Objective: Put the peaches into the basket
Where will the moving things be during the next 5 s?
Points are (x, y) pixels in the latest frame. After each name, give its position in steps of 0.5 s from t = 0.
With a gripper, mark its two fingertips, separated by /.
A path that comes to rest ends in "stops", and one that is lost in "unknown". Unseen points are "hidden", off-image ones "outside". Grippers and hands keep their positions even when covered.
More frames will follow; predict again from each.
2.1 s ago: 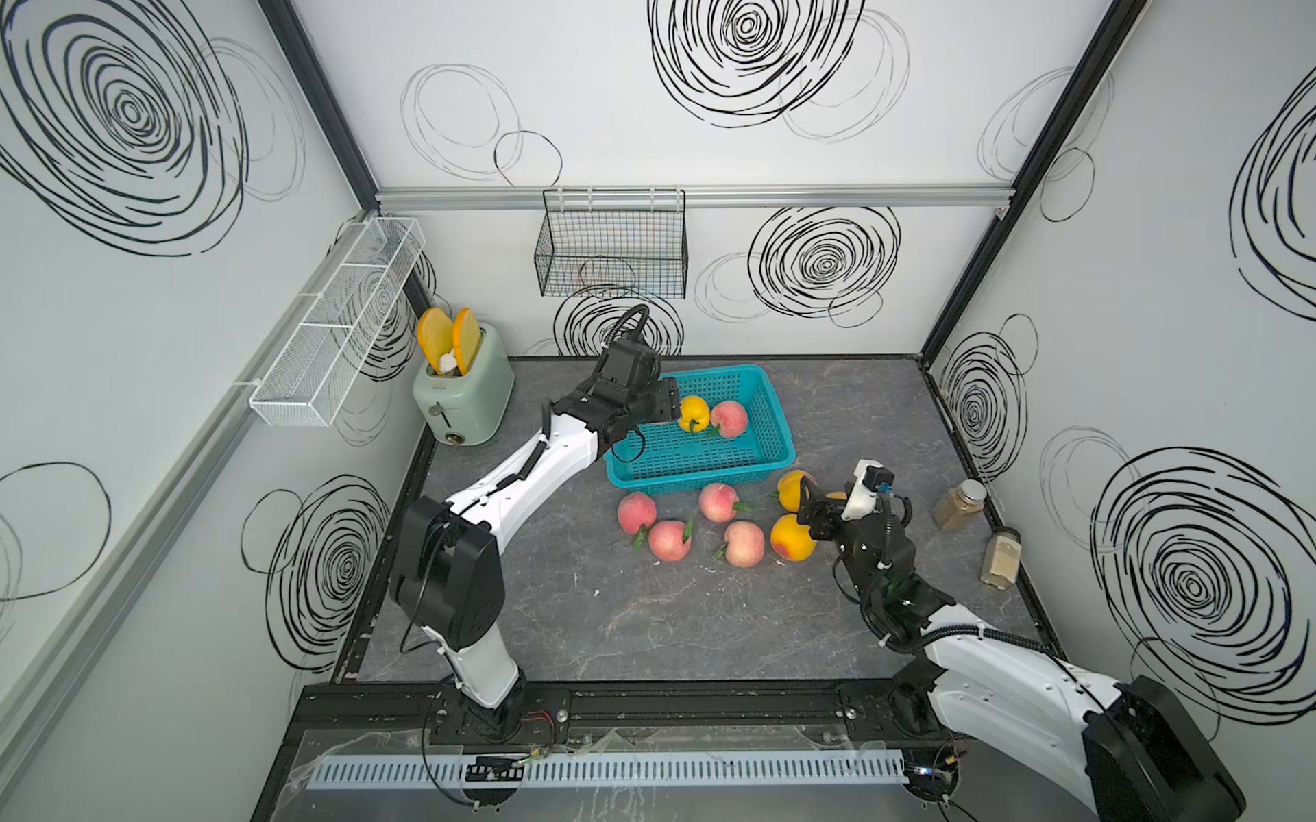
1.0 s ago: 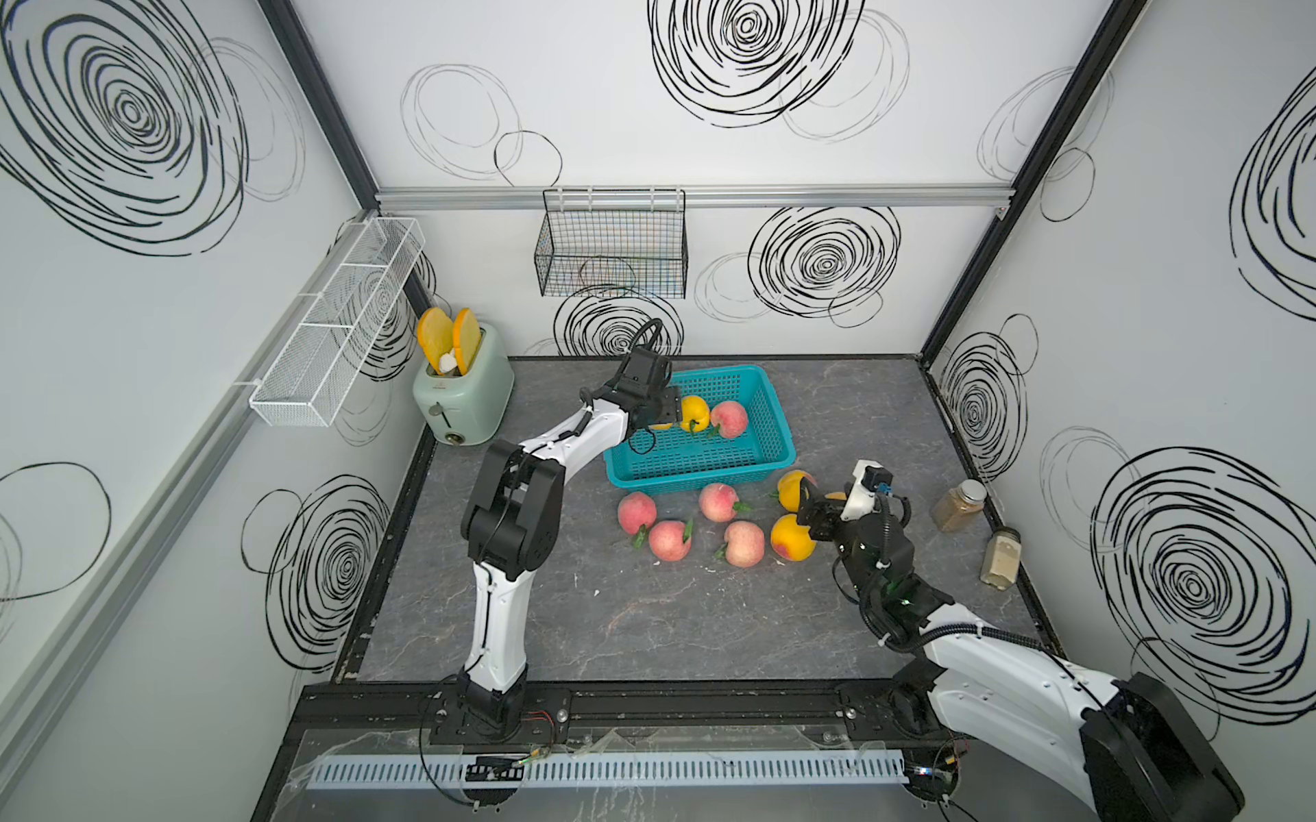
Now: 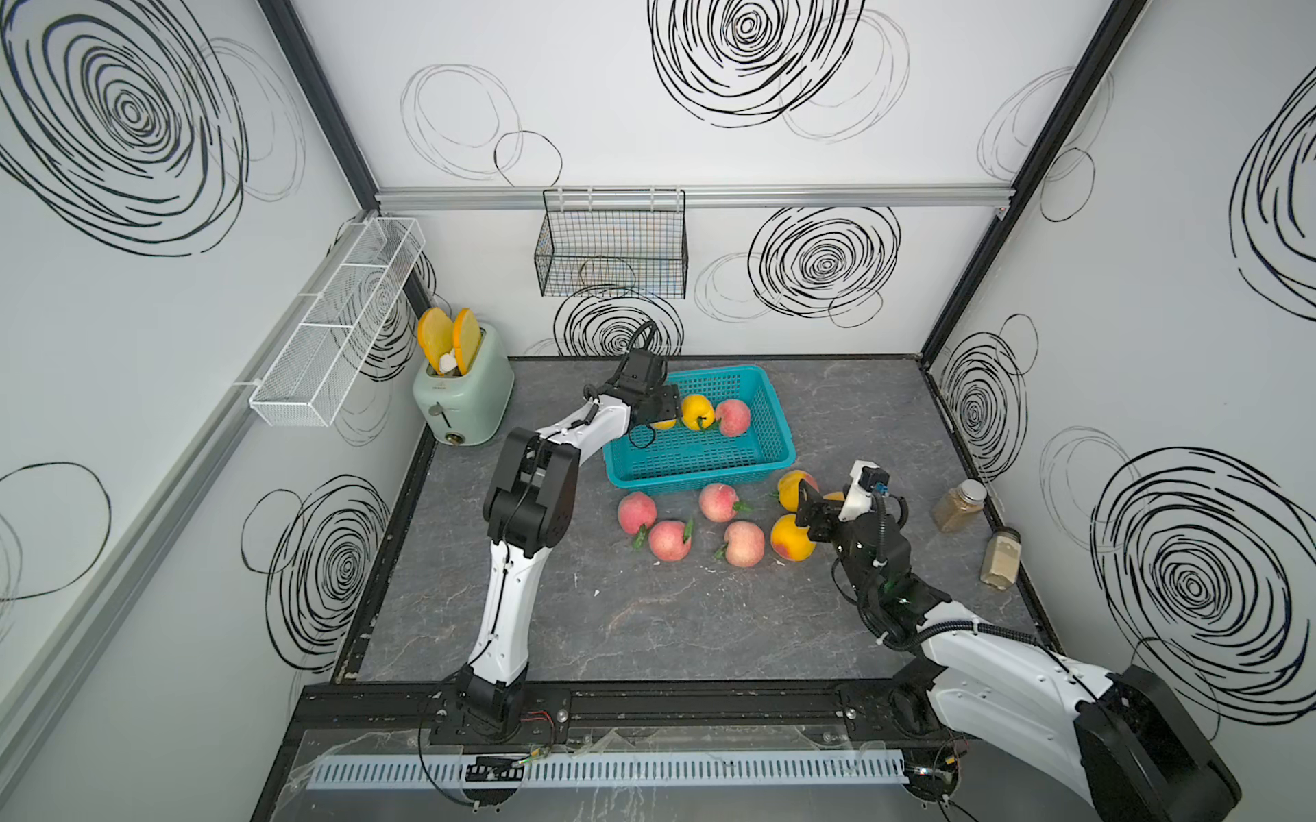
left gripper: (677, 393)/(674, 421) (679, 394)/(677, 423) (682, 393)/(681, 422) (683, 391)/(683, 420) (683, 384)/(683, 413) (680, 376)/(682, 405) (676, 369)/(679, 399) (671, 369)/(675, 400) (667, 381)/(673, 412) (653, 409)/(658, 441) (615, 428)/(616, 461)
right gripper: (798, 520)/(804, 483) (798, 520)/(804, 483) (798, 520)/(804, 483) (798, 520)/(804, 483) (798, 520)/(804, 483) (798, 520)/(804, 483) (798, 520)/(804, 483) (798, 520)/(804, 483) (798, 520)/(804, 483) (791, 522)/(794, 483) (750, 543)/(742, 506)

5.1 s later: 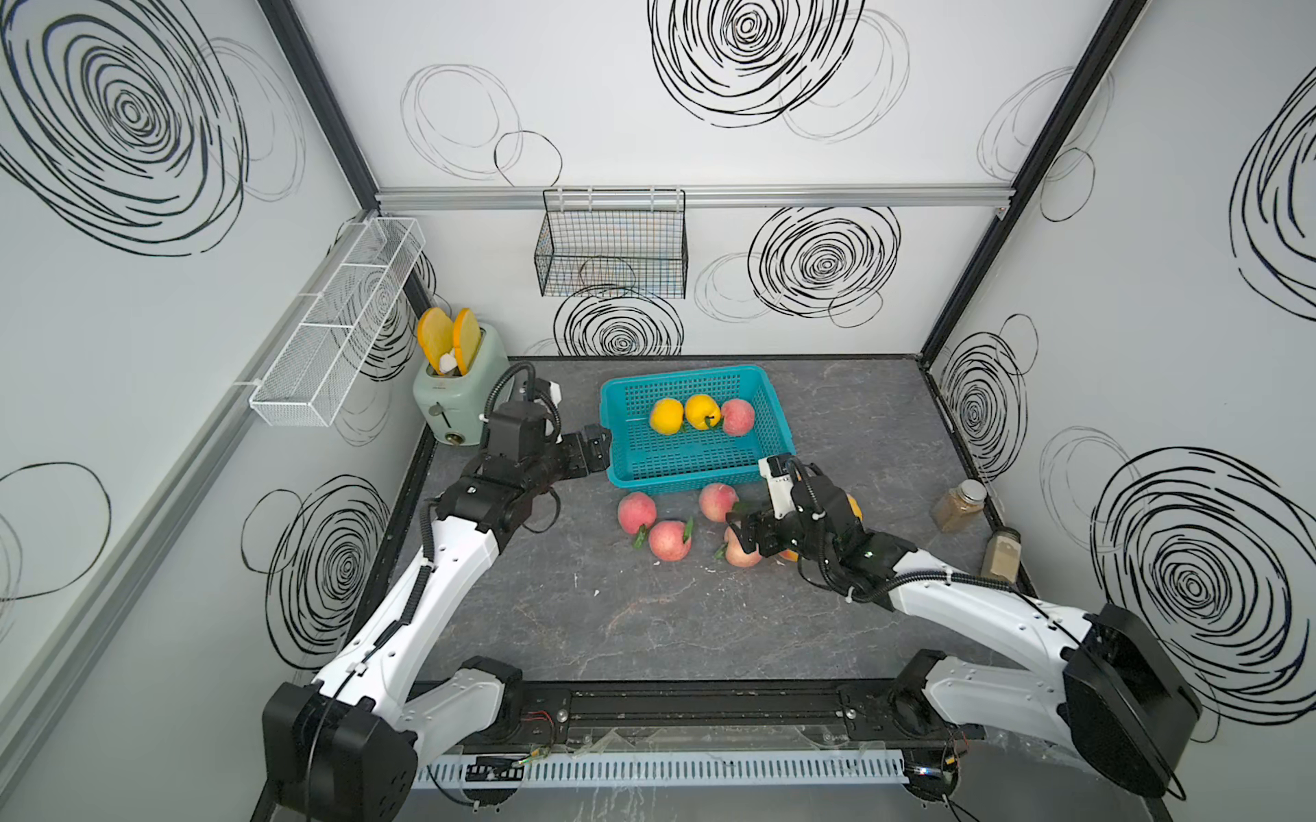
pink peach: (742, 543) hidden hidden hidden hidden (726, 516) (693, 454) (652, 424) (634, 419) (634, 427) (635, 436)
left gripper: (607, 432)/(607, 464) (592, 452)/(592, 485) (594, 456)/(592, 489) stops
right gripper: (740, 549)/(730, 512) (728, 575)/(716, 540) (734, 573)/(724, 536) (736, 575)/(726, 538) (734, 573)/(724, 538) (726, 546)/(710, 513) (691, 482)/(676, 453) (649, 446)/(637, 420) (630, 437)/(620, 413) stops

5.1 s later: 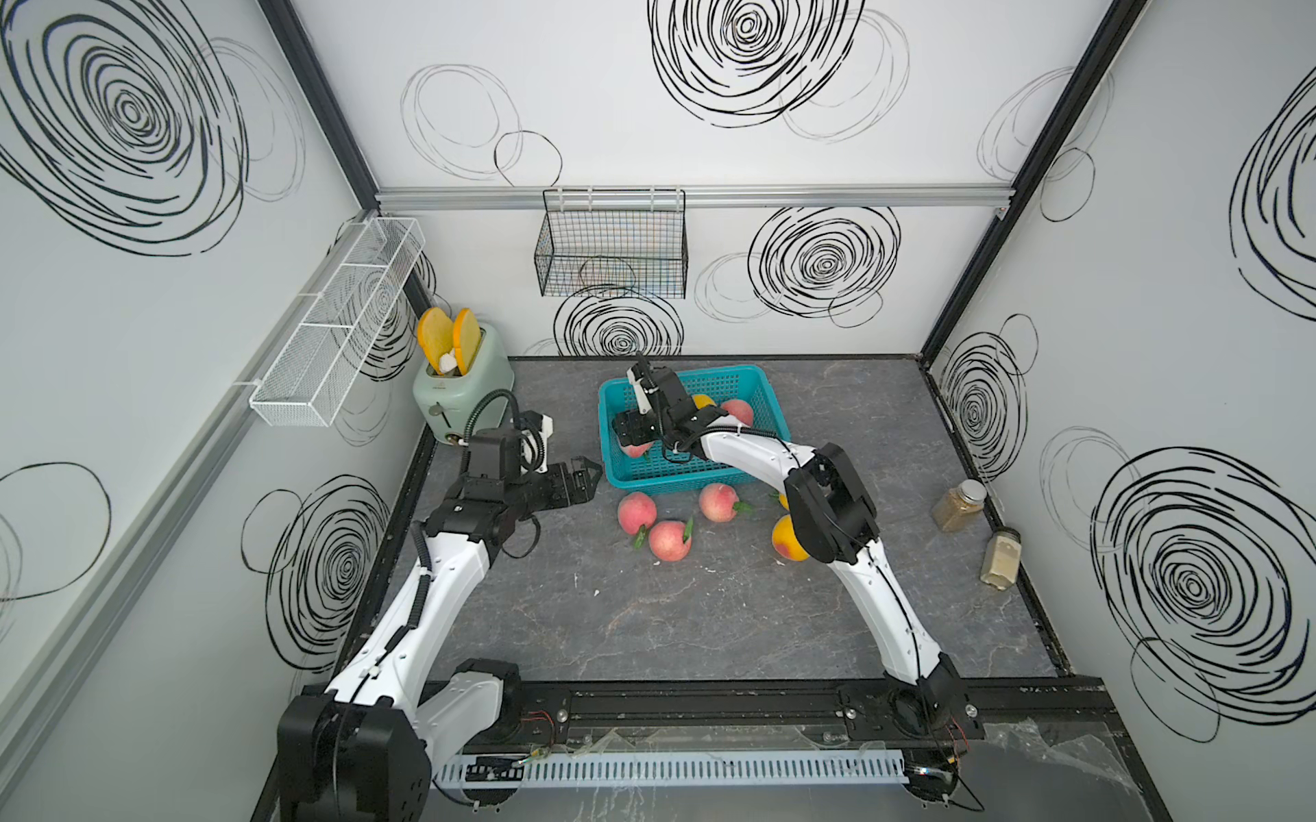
right gripper: (625, 446)/(615, 421) (623, 448)/(612, 421) (621, 448)/(609, 421) (623, 440)/(610, 413) (644, 456)/(632, 427) (674, 473)/(660, 443) (696, 495)/(682, 464) (716, 517)/(701, 487) (728, 538)/(712, 506) stops

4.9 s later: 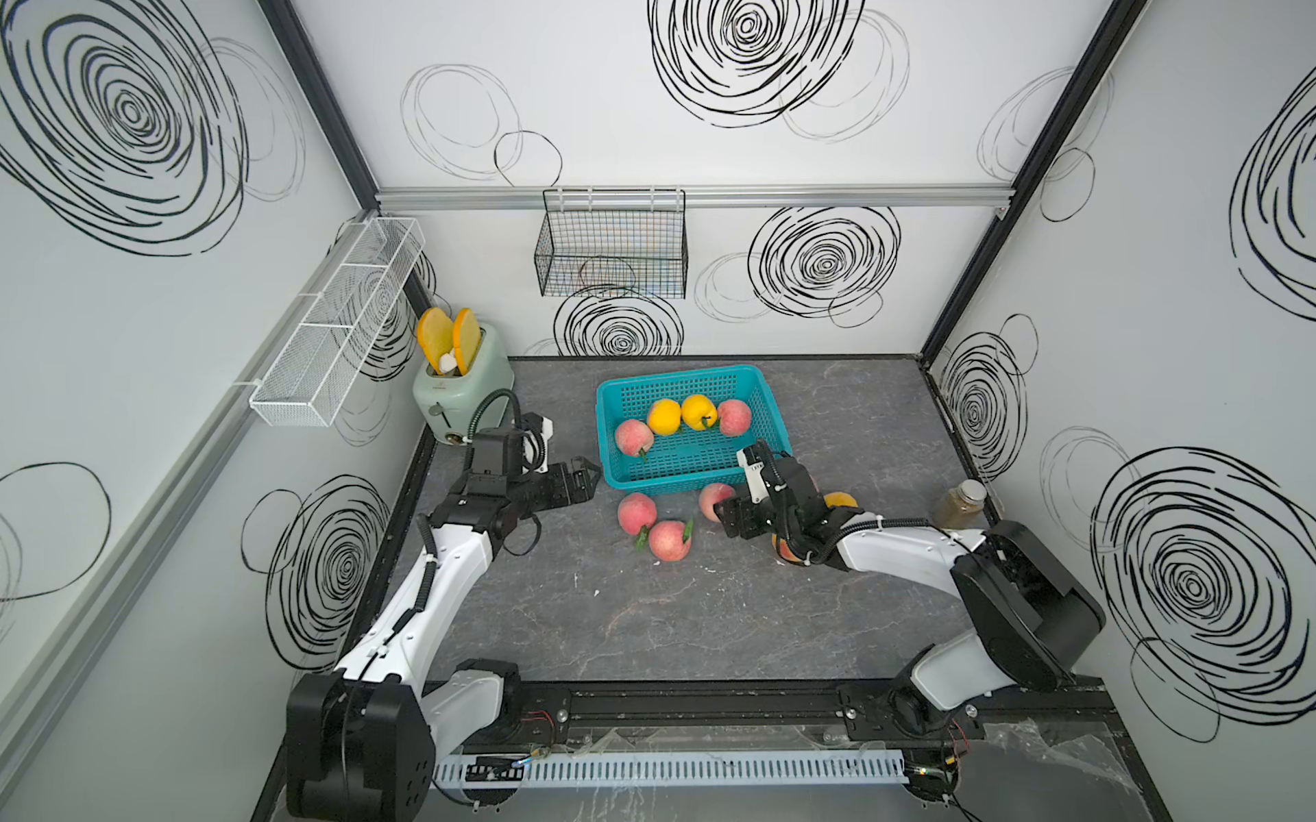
pink peach: (718, 501) (717, 501) (715, 502) (707, 503) (701, 503) (700, 503) (702, 502) (704, 500) (712, 493) (712, 475) (707, 456)
right gripper: (730, 536)/(716, 506) (725, 538)/(711, 507) (721, 534)/(704, 506) (715, 534)/(699, 506) (714, 534)/(696, 507) (718, 535)/(698, 508) (723, 536)/(703, 508) (729, 536)/(709, 507) (738, 529)/(718, 501) (737, 511)/(717, 484) (731, 490)/(711, 464)

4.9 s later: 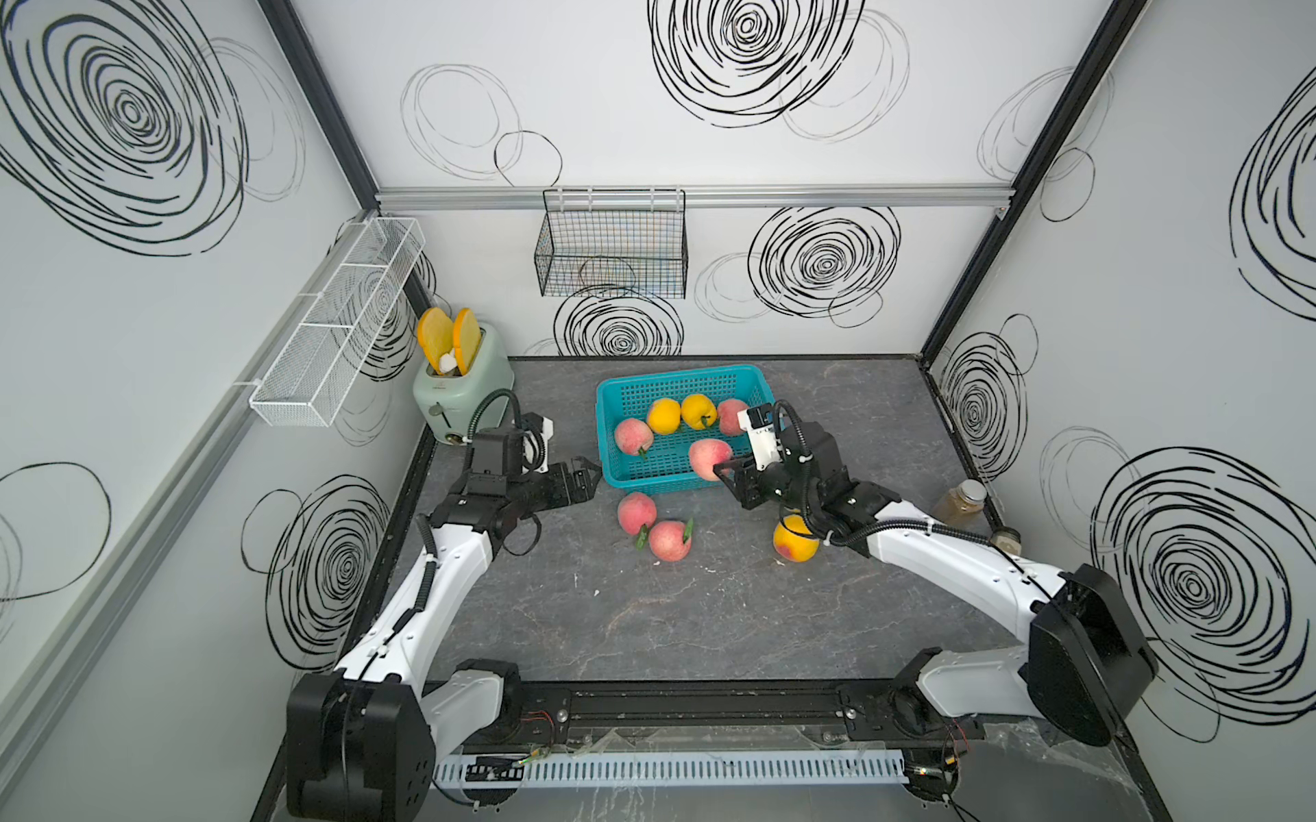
pink peach: (709, 458) (690, 441) (678, 436) (672, 440) stops
right gripper: (734, 493)/(714, 466) (713, 471)/(693, 446) (700, 462)/(680, 439) (695, 464)/(675, 442) (690, 466)/(672, 445) (688, 464)/(670, 443) (687, 460)/(669, 439) (693, 461)/(675, 439) (710, 472)/(692, 447) (727, 483)/(708, 455) (755, 508)/(734, 478)

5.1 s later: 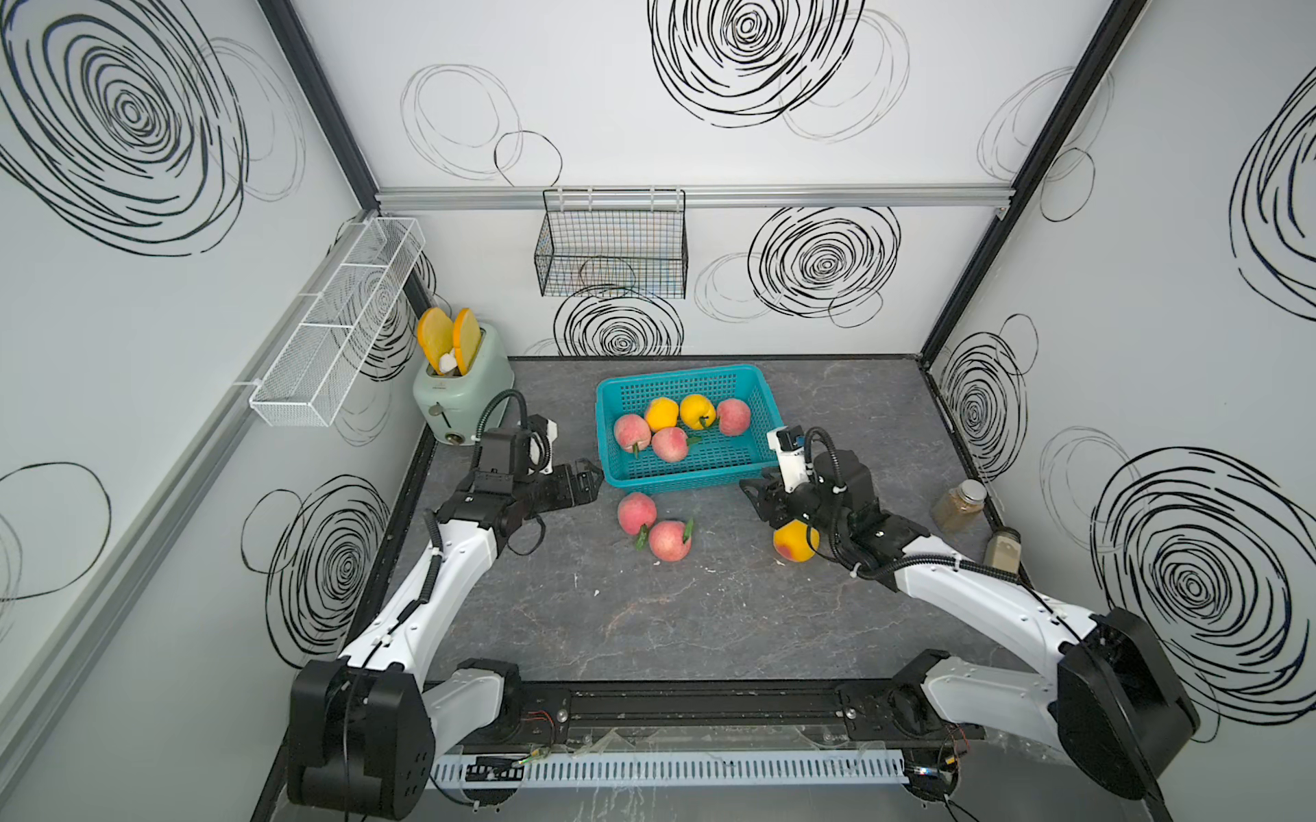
yellow peach with red blush: (796, 538) (796, 538) (796, 536) (795, 532) (794, 524) (794, 524) (792, 523) (788, 522) (786, 522) (783, 522) (775, 519)
left gripper: (602, 466)/(596, 497) (613, 473)/(611, 503) (624, 455)/(624, 487) (618, 436)/(620, 469) (612, 436)/(615, 469) stops
right gripper: (761, 514)/(740, 483) (781, 545)/(761, 510) (790, 565)/(770, 531) (794, 561)/(779, 530) (802, 541)/(793, 511) (790, 532)/(791, 498) (782, 531)/(786, 496) (777, 535)/(779, 500) stops

